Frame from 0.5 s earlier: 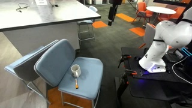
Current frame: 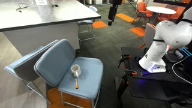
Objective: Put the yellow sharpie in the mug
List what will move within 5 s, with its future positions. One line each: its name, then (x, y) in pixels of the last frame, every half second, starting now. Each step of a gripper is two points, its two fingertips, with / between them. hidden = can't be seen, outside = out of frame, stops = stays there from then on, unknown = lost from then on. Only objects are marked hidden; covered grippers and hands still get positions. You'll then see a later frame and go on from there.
gripper: (111, 21)/(109, 25) (111, 23)/(109, 27) (101, 45)/(94, 50) (88, 61)/(79, 66) (85, 64)/(75, 69) (86, 66)/(76, 70) (89, 77)/(79, 80) (83, 80)/(74, 82) (80, 83)/(70, 85) (80, 85)/(71, 86) (80, 83)/(71, 85)

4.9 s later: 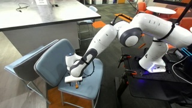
yellow sharpie marker: (76, 83) (76, 83) (76, 83) (74, 84) (72, 84) (72, 78) (74, 68) (76, 64) (76, 65) hidden hidden
gripper: (80, 84)/(71, 85) (78, 82)/(72, 82) (78, 82)/(73, 83) (75, 83)/(74, 83) (73, 85)/(71, 85) (71, 76)/(70, 77) (74, 66)/(73, 66) (77, 61)/(76, 61) (78, 63)/(77, 63) (77, 63)/(76, 63) (77, 65)/(76, 65)

